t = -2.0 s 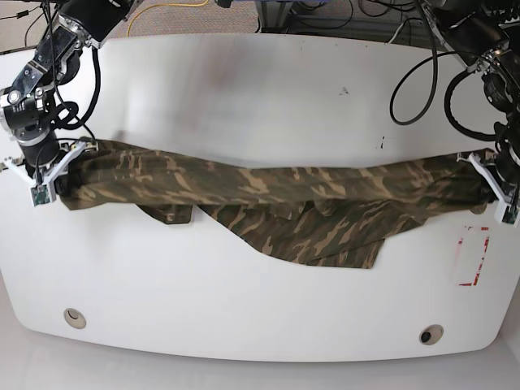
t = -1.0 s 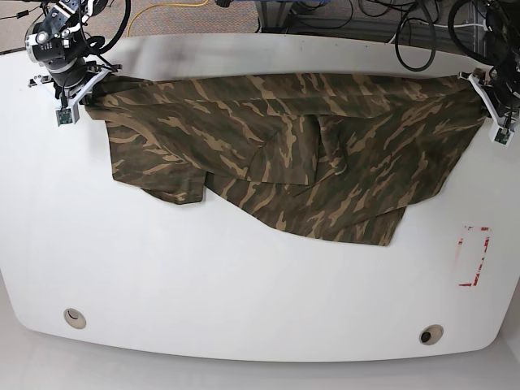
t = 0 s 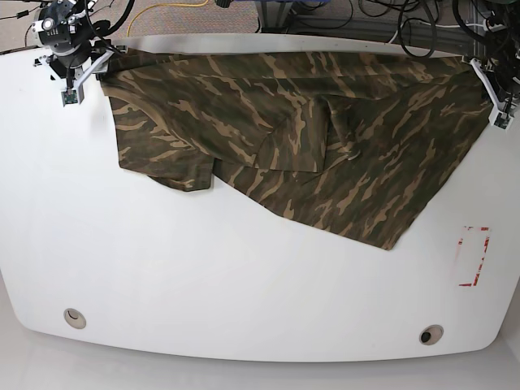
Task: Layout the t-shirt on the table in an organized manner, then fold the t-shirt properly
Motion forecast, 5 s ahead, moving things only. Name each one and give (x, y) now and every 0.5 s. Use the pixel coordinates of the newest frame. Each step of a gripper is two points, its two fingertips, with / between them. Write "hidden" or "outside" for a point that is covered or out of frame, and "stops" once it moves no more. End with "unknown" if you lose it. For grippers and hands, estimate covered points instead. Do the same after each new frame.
camouflage t-shirt: (301, 128) (304, 118) (306, 116) (308, 115) stops
robot's left gripper: (487, 103)/(487, 103) (488, 104)/(487, 104) (489, 105)/(488, 104) (489, 105)/(488, 104) (489, 105)/(488, 105) (489, 106)/(488, 106) (490, 107)/(489, 107) (490, 107)/(489, 107) (489, 107)/(488, 107) (490, 108)/(488, 107) (516, 126)/(489, 116)
robot's right gripper: (98, 77)/(79, 79) (109, 47)/(90, 48) (117, 53)/(81, 56) (98, 55)/(55, 57) (97, 77)/(54, 79) (109, 105)/(66, 107) (130, 113)/(88, 115) (136, 106)/(95, 107) (150, 101)/(109, 102) (138, 101)/(122, 102) (131, 103)/(130, 103)

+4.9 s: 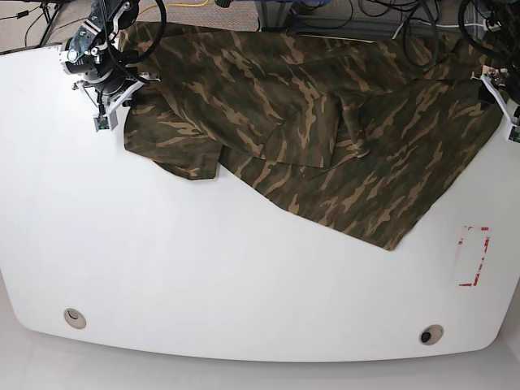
camouflage t-shirt: (310, 115) (311, 115) (314, 116) (315, 117) (315, 117) (315, 117) (316, 117) (319, 122) (317, 136) (328, 153) (337, 163)
robot's left gripper: (512, 123)/(485, 113) outside/(511, 167) (479, 241)/(453, 236) (426, 258)/(403, 255) (406, 248)/(384, 246) (390, 247)/(364, 242) (381, 237)/(379, 237) (400, 234)/(398, 234) (411, 230)/(410, 230) (429, 271)/(428, 271) (426, 253)/(424, 252)
robot's right gripper: (132, 104)/(130, 104) (132, 105)/(130, 105) (140, 109)/(139, 109) (141, 110)/(139, 111) (140, 113)/(139, 113) (140, 113)/(139, 113) (140, 113)/(139, 113) (136, 120)/(135, 120) (119, 156)/(118, 156) (117, 189)/(116, 189) (160, 177)/(118, 187)

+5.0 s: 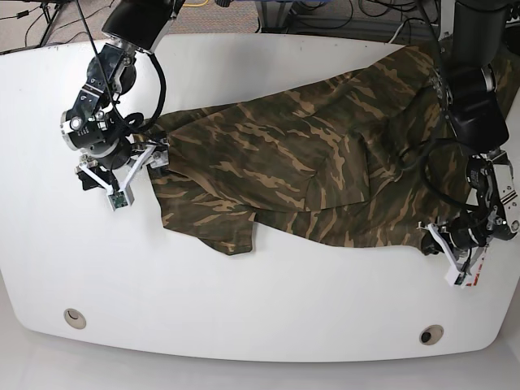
camouflage t-shirt: (337, 163) (337, 162) (337, 162) (337, 162) (335, 164) (345, 193) (339, 237) (326, 279) (322, 321) (310, 331) (302, 336)
robot's left gripper: (426, 253)/(424, 252) (425, 249)/(424, 249) (424, 243)/(423, 242) (424, 242)/(423, 242) (426, 251)/(424, 250) (443, 299)/(441, 298) (457, 332)/(455, 332) (510, 385)/(508, 384) outside outside outside
robot's right gripper: (160, 177)/(118, 187) (170, 186)/(132, 190) (175, 188)/(141, 190) (167, 187)/(166, 187) (146, 200)/(145, 200) (128, 244)/(127, 244) (124, 273)/(123, 274) (103, 362)/(102, 362) outside outside outside

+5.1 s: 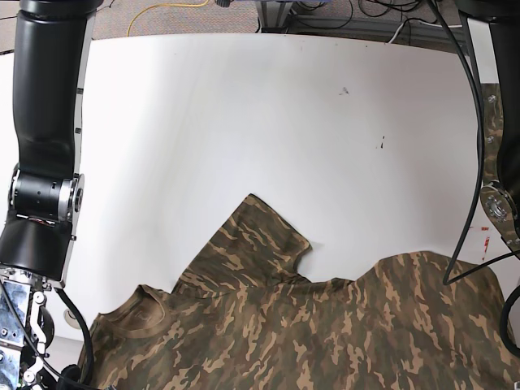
camouflage t-shirt: (301, 337) (296, 327) (292, 317) (286, 310) (272, 314) (258, 319) (257, 290) (266, 238) (282, 203) (299, 173) (303, 165)
robot's left gripper: outside outside outside outside outside outside (460, 346)/(458, 345) (441, 246)/(439, 245) (455, 150)/(453, 149) (469, 106)/(468, 106) (474, 110)/(472, 109)
robot's right gripper: outside outside outside outside outside outside (54, 332)/(53, 333) (77, 240)/(77, 240) (110, 169)/(109, 169) (127, 123)/(126, 123) (131, 107)/(130, 107)

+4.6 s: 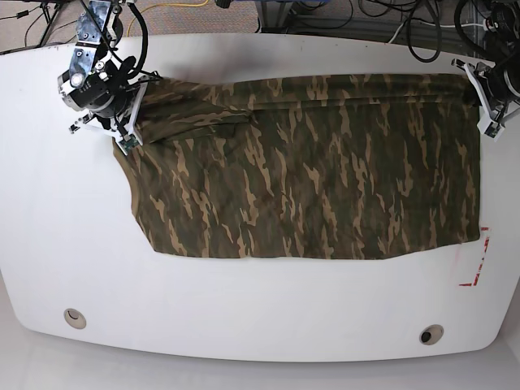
camouflage t-shirt: (302, 167) (303, 165) (305, 166) (306, 171) (308, 172) (309, 175) (316, 172) stops
robot's left gripper: (469, 106)/(468, 105) (474, 110)/(472, 109) (474, 127)/(472, 126) (474, 136)/(472, 135) (471, 136)/(470, 135) (471, 147)/(470, 146) (469, 153)/(467, 152) (477, 159)/(452, 146) outside/(494, 161) outside/(513, 156) outside/(511, 154)
robot's right gripper: (127, 119)/(127, 120) (131, 107)/(130, 107) (130, 119)/(129, 120) (133, 136)/(132, 136) (131, 155)/(131, 156) (130, 162)/(130, 162) (129, 162)/(128, 163) (131, 156)/(126, 158) (141, 143)/(113, 152) (146, 119)/(119, 126) (162, 112)/(135, 117)

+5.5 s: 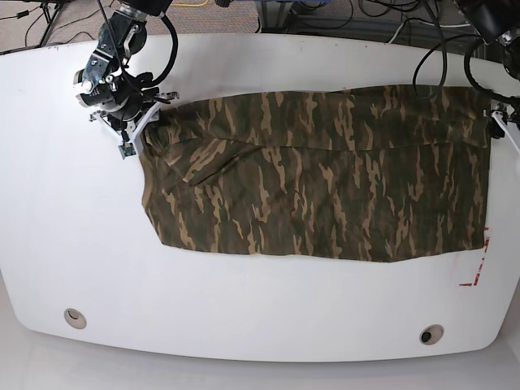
camouflage t-shirt: (318, 173) (318, 173) (318, 173) (320, 173) (315, 164) (302, 149) (291, 134) (285, 127) (285, 130) stops
robot's left gripper: outside/(497, 139) (501, 124)/(473, 117) (492, 114)/(465, 109) (485, 112)/(469, 109) (475, 108)/(473, 108) (466, 88)/(464, 87) (461, 76)/(460, 75) (470, 75)/(461, 71) (488, 100)/(463, 89) (516, 125)/(490, 116) outside/(507, 149)
robot's right gripper: (160, 120)/(147, 122) (157, 122)/(155, 122) (156, 122)/(154, 122) (156, 122)/(154, 122) (148, 109)/(146, 110) (123, 76)/(121, 76) (106, 56)/(105, 56) (106, 58)/(104, 58) (108, 64)/(84, 65) (99, 77)/(74, 78) (84, 111)/(59, 111)

